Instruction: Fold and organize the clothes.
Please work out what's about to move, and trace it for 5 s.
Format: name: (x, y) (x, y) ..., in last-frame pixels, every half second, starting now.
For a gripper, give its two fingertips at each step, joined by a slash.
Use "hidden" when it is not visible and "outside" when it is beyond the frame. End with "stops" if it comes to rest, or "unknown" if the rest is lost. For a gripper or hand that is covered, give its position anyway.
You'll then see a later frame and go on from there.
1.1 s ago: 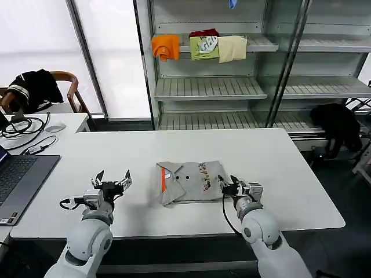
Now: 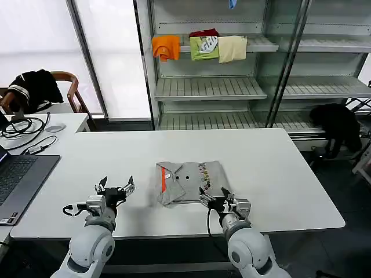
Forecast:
robot's left gripper: (109, 176)/(130, 175) (109, 176)/(130, 175) (105, 177)/(126, 175) (98, 180)/(121, 176) (100, 186)/(122, 182) (101, 189)/(123, 185) (99, 187)/(121, 183) (96, 183)/(119, 178) (94, 177)/(117, 173) (91, 174)/(114, 170) (93, 174)/(116, 170)
robot's right gripper: (201, 184)/(220, 183) (204, 190)/(223, 191) (202, 172)/(222, 171) (185, 164)/(203, 159) (176, 170)/(193, 163) (173, 176)/(190, 170) (179, 166)/(196, 161) (211, 152)/(231, 148) (257, 158)/(279, 158) (271, 164)/(294, 164) (272, 165)/(295, 166)

